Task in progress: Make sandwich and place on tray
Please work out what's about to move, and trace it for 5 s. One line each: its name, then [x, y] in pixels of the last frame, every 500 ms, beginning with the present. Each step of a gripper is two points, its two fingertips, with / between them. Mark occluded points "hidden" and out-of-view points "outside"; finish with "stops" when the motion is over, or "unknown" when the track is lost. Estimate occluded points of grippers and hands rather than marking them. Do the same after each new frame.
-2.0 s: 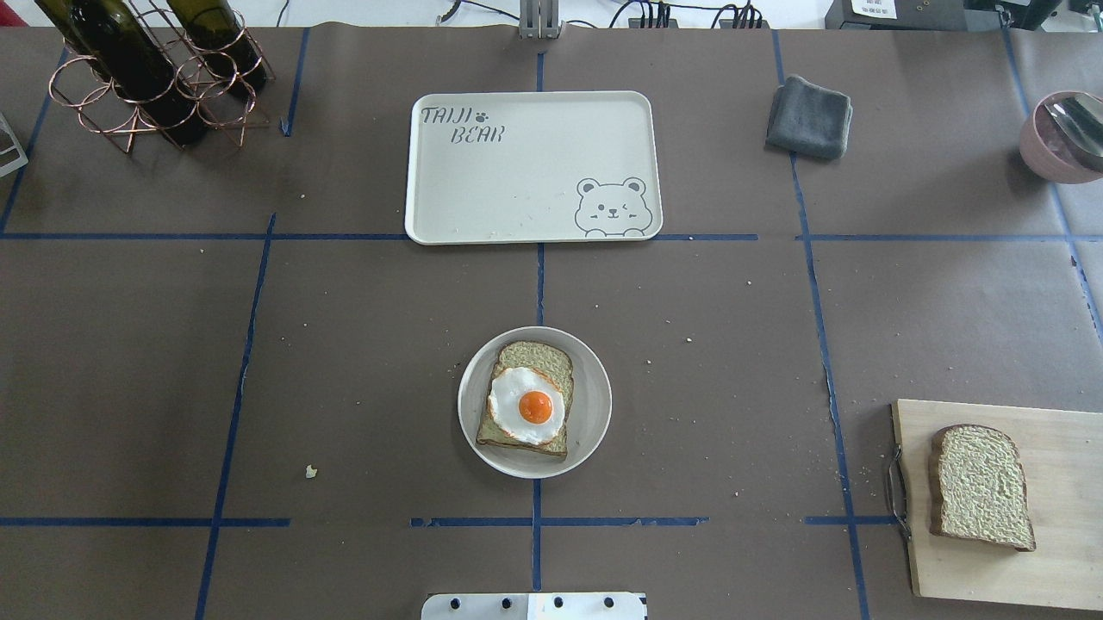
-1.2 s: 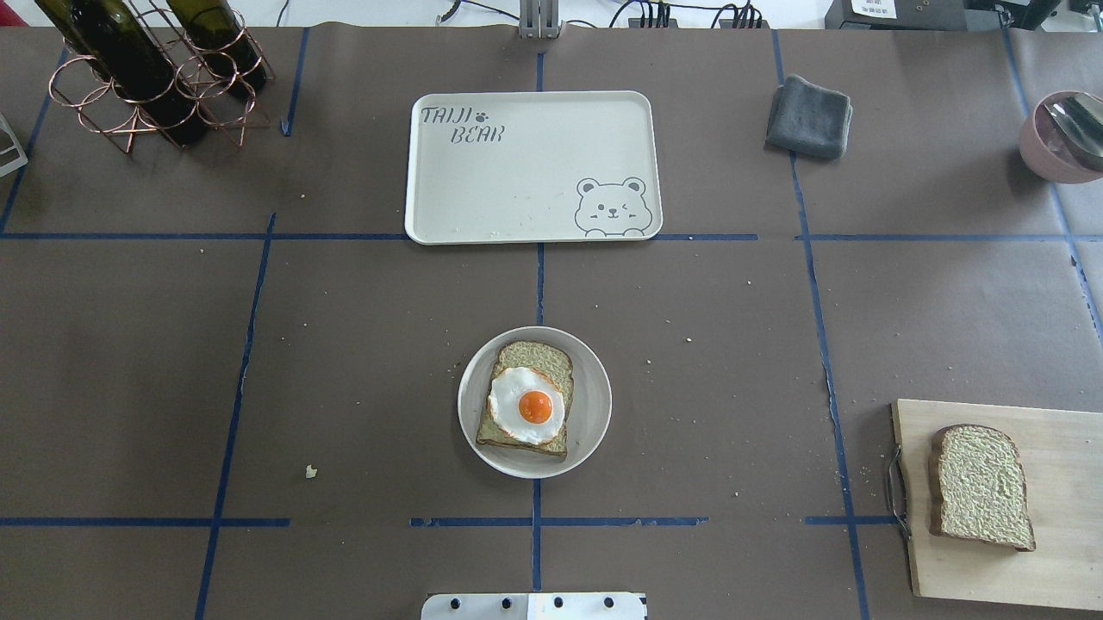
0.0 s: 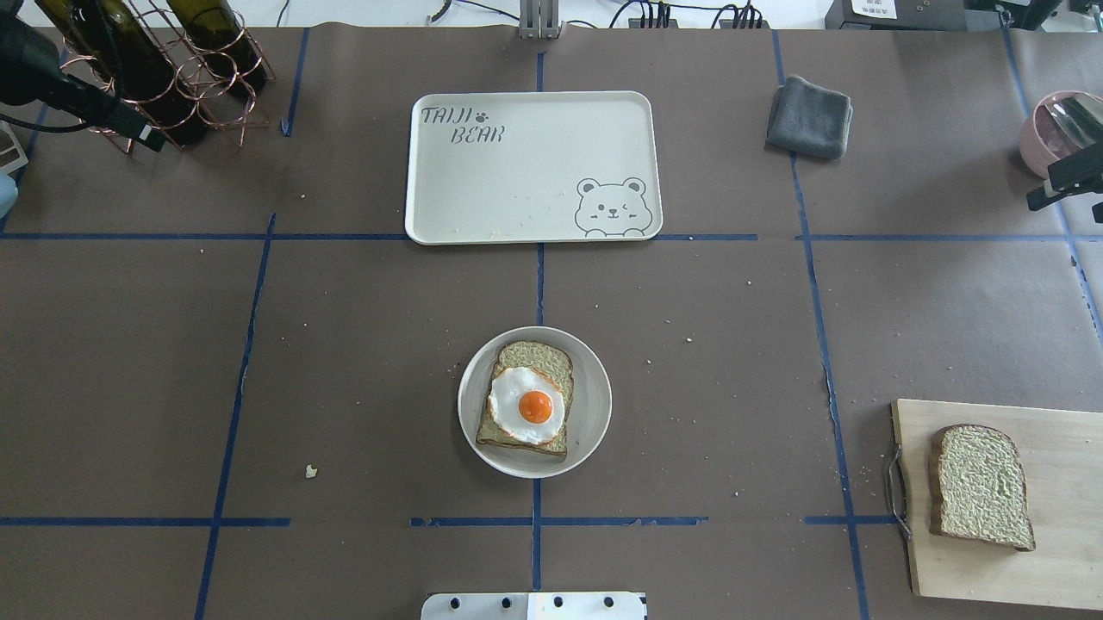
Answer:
plain bread slice: [981, 487] [981, 487] [981, 487] [981, 487] [981, 487] [981, 487] [985, 487] [989, 487] [968, 472] [913, 418] [768, 384]
robot's left gripper: [114, 124]/[165, 146] [173, 157]/[225, 164] stops
robot's right gripper: [1029, 210]/[1091, 220] [1008, 335]/[1072, 345] [1021, 433]/[1085, 439] [1016, 476]/[1077, 477] [992, 495]/[1043, 496] [998, 501]/[1045, 502] [1002, 502]/[1042, 502] [1009, 499]/[1021, 500] [1001, 486]/[1011, 486] [968, 436]/[972, 436] [797, 352]/[800, 353]

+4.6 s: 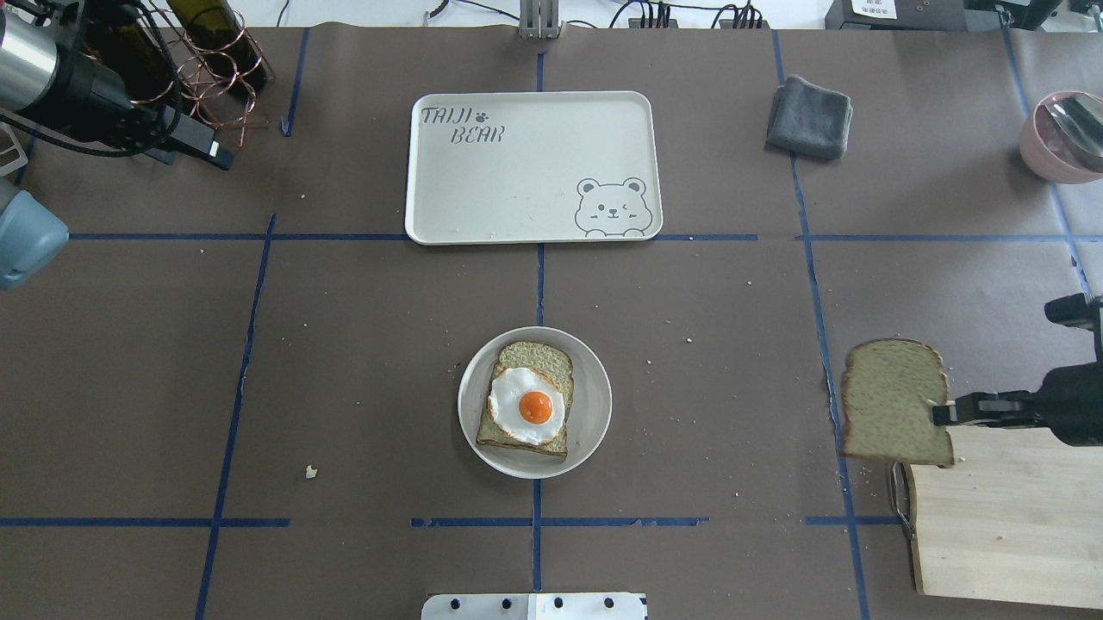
plain bread slice: [896, 401] [719, 378] [554, 360] [523, 392] [524, 394] [525, 394] [526, 394] [526, 394] [526, 394] [527, 394] [538, 390]
robot's left gripper: [177, 158]/[230, 163] [176, 159]/[229, 164] [176, 160]/[228, 165] [176, 159]/[229, 164] [181, 158]/[234, 163] [257, 187]/[312, 187] [369, 294]/[423, 290] [432, 367]/[465, 364] [450, 401]/[477, 400] [462, 404]/[472, 403] [472, 400]/[474, 400]
robot's right gripper: [933, 415]/[936, 415] [749, 341]/[752, 343] [586, 374]/[590, 374] [558, 404]/[561, 405] [555, 394]/[575, 398] [600, 313]/[660, 329] [706, 262]/[772, 268] [805, 242]/[871, 243] [840, 228]/[907, 229] [845, 224]/[913, 225] [860, 223]/[928, 224]

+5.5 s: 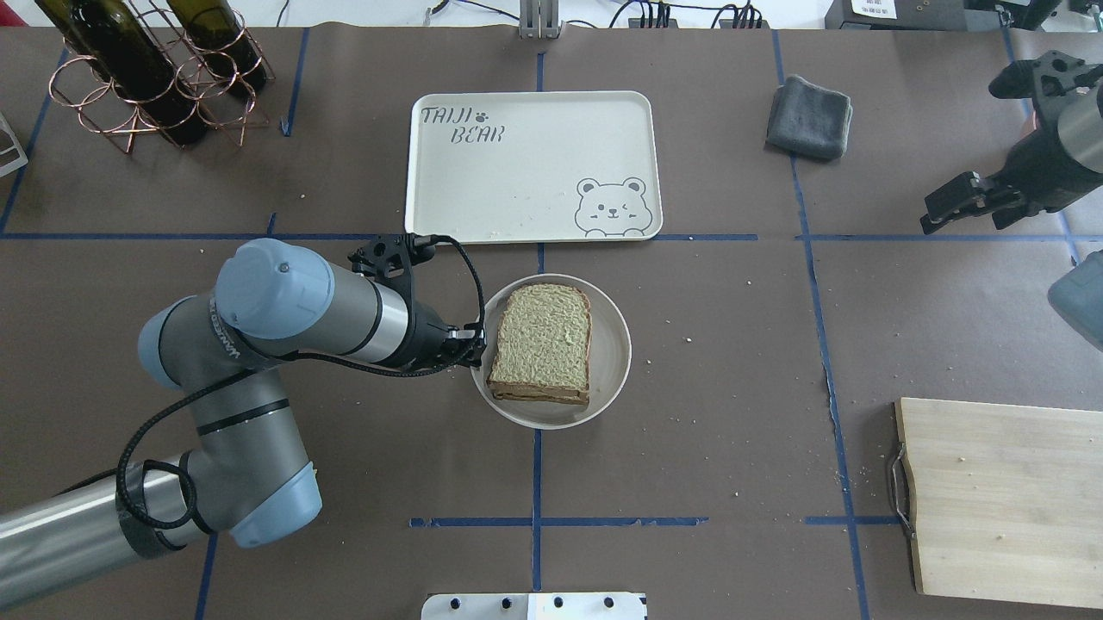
plain bread slice: [543, 339] [539, 225] [535, 154] [535, 145] [528, 142] stops
round white plate: [551, 351] [549, 243] [543, 173] [540, 163] [534, 160] stops
egg-topped bread slice: [541, 350] [542, 247] [539, 178] [537, 166] [533, 164] stops
fried egg: hidden hidden [540, 176] [539, 163] [534, 160] stops
robot's left gripper: [476, 359]/[478, 358] [481, 263]/[483, 262] [483, 208]/[485, 207] [487, 202]/[488, 201] [484, 198]/[486, 196] [475, 190]/[486, 177] [402, 199]/[447, 166] [289, 168]/[354, 158] [200, 157]/[274, 167] [217, 149]/[288, 161] [171, 162]/[242, 177]
robot's right gripper: [926, 228]/[993, 223] [1041, 249]/outside outside outside outside outside outside outside outside outside outside

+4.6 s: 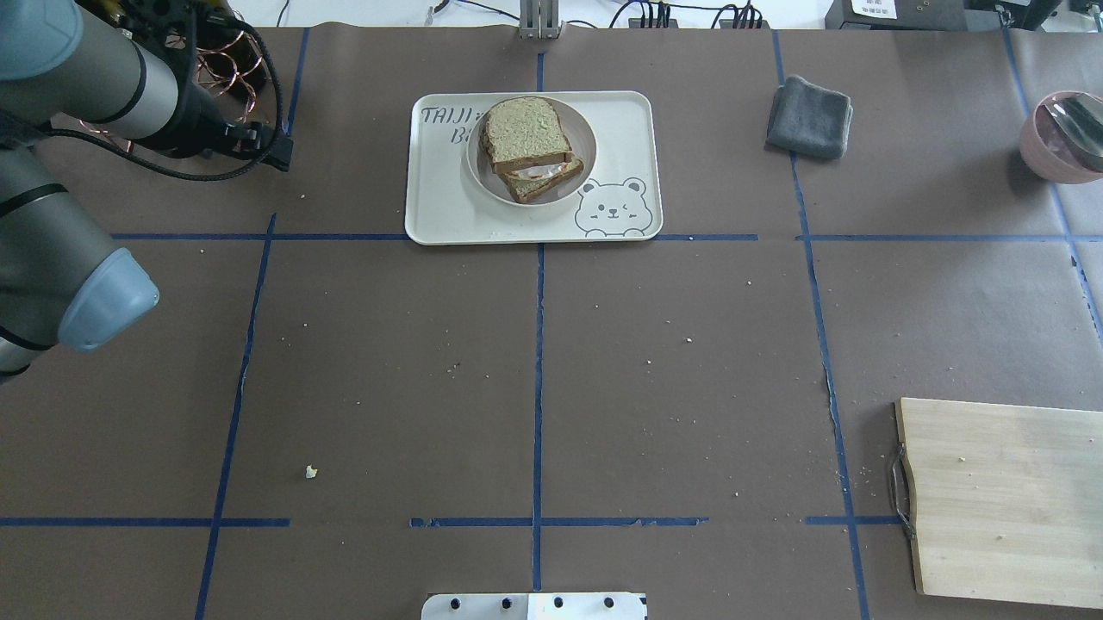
robot's left gripper: [214, 151]/[284, 163] [129, 159]/[199, 179] outside outside outside outside stops

